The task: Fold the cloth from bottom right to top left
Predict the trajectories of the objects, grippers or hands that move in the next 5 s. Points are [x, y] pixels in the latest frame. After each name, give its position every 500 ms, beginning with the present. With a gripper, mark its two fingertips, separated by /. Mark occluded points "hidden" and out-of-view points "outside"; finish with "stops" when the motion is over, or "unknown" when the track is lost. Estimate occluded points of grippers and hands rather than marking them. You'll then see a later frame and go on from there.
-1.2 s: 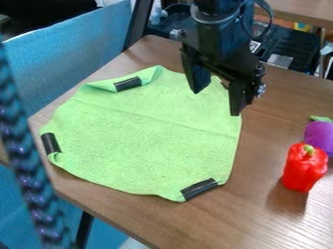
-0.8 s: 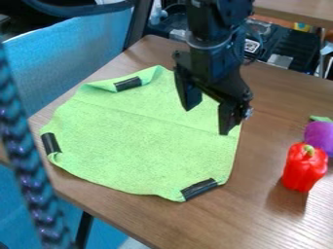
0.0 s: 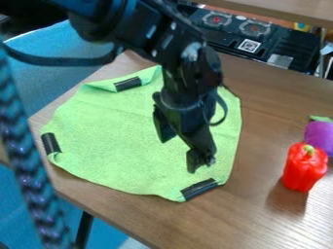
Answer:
green cloth with black tape: [144, 133] [144, 133] [144, 133] [144, 133] [144, 134] [144, 130] [143, 121] [142, 115] [142, 108] [141, 101] [139, 94]
black robot gripper: [165, 141]/[191, 172] [172, 160]/[198, 191] [177, 170]/[202, 203] [186, 184]/[203, 205] [191, 193]/[199, 198] [187, 167]/[193, 171] [178, 121]/[184, 123] [164, 89]/[170, 91] [151, 75]/[157, 78] [140, 63]/[145, 65] [134, 56]/[140, 58]

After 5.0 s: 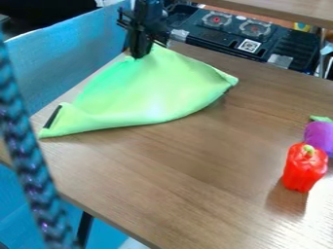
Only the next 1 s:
green cloth with black tape: [139, 94] [139, 100] [139, 101]
black robot gripper: [134, 56]/[140, 58] [122, 48]/[143, 56] [123, 38]/[148, 43]

